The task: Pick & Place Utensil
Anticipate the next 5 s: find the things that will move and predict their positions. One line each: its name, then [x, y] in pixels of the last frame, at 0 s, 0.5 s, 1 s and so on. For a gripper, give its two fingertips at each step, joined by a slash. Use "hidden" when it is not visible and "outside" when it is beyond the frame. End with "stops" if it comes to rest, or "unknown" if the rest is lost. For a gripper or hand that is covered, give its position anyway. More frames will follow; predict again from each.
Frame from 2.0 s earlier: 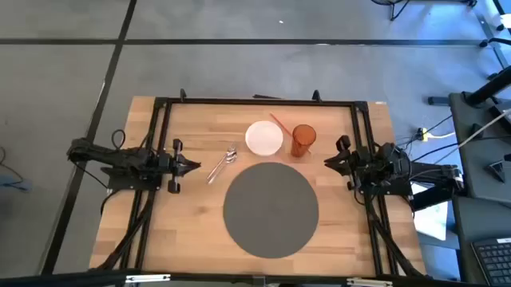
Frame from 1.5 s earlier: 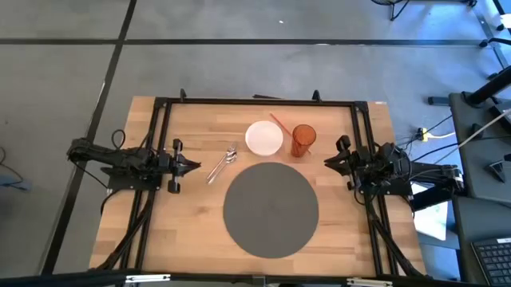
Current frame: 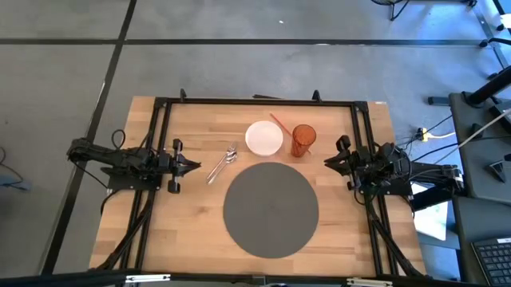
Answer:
robot's left gripper: [201, 165]/[201, 166] [201, 165]/[201, 166] [201, 165]/[201, 165] [199, 168]/[199, 169] [195, 153]/[195, 153] [200, 125]/[200, 125] [219, 131]/[219, 131] [220, 131]/[220, 131] [238, 135]/[238, 135] [266, 134]/[267, 138] [265, 145]/[266, 155]

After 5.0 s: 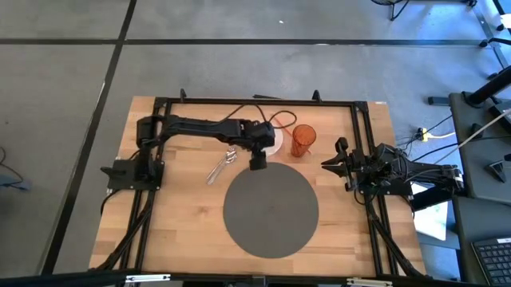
white bowl: [263, 138] [263, 138] [263, 138] [263, 138] [264, 137] [263, 133] [259, 142] [261, 163] [268, 186] [273, 198] [273, 202]
robot's left gripper: [265, 145]/[266, 155] [265, 144]/[265, 155] [264, 148]/[265, 158] [263, 147]/[264, 157] [262, 148]/[262, 156] [262, 152]/[262, 152] [260, 159]/[260, 159] [260, 187]/[260, 188] [271, 208]/[271, 208] [273, 220]/[273, 220] [272, 225]/[272, 225]

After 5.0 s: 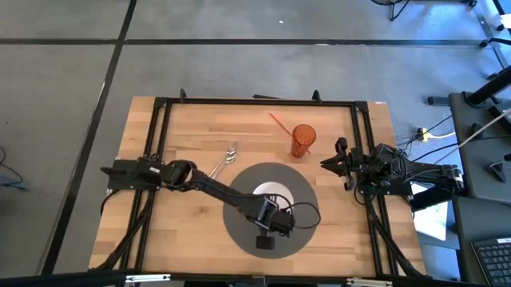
robot's left gripper: [272, 225]/[272, 225] [270, 227]/[270, 230] [270, 228]/[269, 233] [266, 180]/[266, 180] [235, 127]/[235, 127] [207, 115]/[207, 115] [198, 115]/[198, 115] [199, 125]/[199, 125] [193, 129]/[193, 129] [188, 123]/[188, 123] [190, 124]/[190, 124]
robot's right gripper: [322, 166]/[321, 164] [322, 166]/[321, 164] [322, 166]/[321, 164] [322, 166]/[321, 164] [322, 166]/[321, 164] [321, 164]/[321, 161] [321, 159]/[321, 156] [322, 160]/[321, 157] [322, 158]/[322, 155] [326, 148]/[326, 148] [308, 114]/[308, 114]

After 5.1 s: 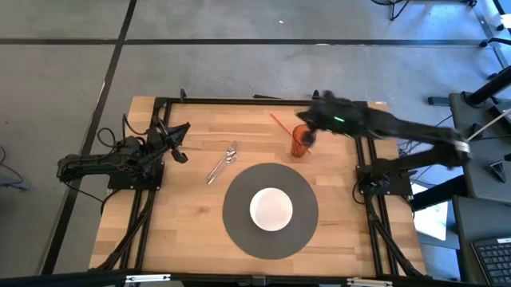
orange straw: [291, 133] [291, 133] [291, 133] [291, 133] [291, 133] [291, 133] [291, 132] [278, 127] [252, 122] [260, 114] [292, 115]
robot's right gripper: [297, 112]/[297, 112] [262, 109]/[268, 101] [269, 112]/[277, 105] [271, 116]/[279, 110] [275, 119]/[283, 113] [279, 125]/[285, 121] [280, 122]/[280, 122] [268, 118]/[268, 117] [238, 114]/[238, 114] [253, 101]/[253, 101] [295, 107]/[295, 107]

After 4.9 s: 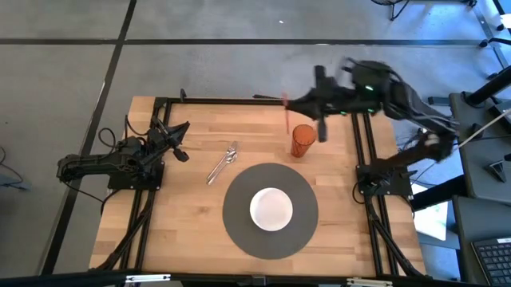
orange straw: [287, 114] [310, 120] [318, 124] [309, 124] [306, 133] [306, 134] [305, 136] stops
orange translucent cup: [303, 140] [303, 140] [303, 140] [303, 140] [303, 140] [303, 140] [304, 141] [309, 141] [314, 141] stops
robot's right gripper: [287, 104]/[287, 104] [313, 117]/[313, 117] [319, 118]/[319, 118] [312, 116]/[312, 116] [307, 123]/[307, 123] [307, 124]/[307, 124] [307, 127]/[307, 127] [301, 130]/[302, 129] [300, 132]/[302, 127] [322, 141]/[323, 135] [330, 145]/[330, 145]

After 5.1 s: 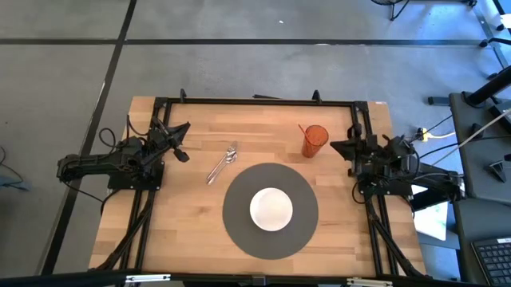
robot's left gripper: [190, 124]/[190, 124] [190, 124]/[190, 124] [190, 124]/[190, 124] [190, 124]/[190, 124] [197, 136]/[197, 136] [196, 133]/[196, 133] [194, 130]/[194, 130] stops
robot's right gripper: [329, 144]/[329, 144] [326, 144]/[326, 143] [326, 144]/[326, 143] [325, 145]/[326, 144] [325, 146]/[325, 144] [325, 146]/[325, 144] [324, 148]/[324, 147] [322, 145]/[323, 140] [313, 148]/[314, 138] [318, 149]/[319, 137] [317, 152]/[319, 140]

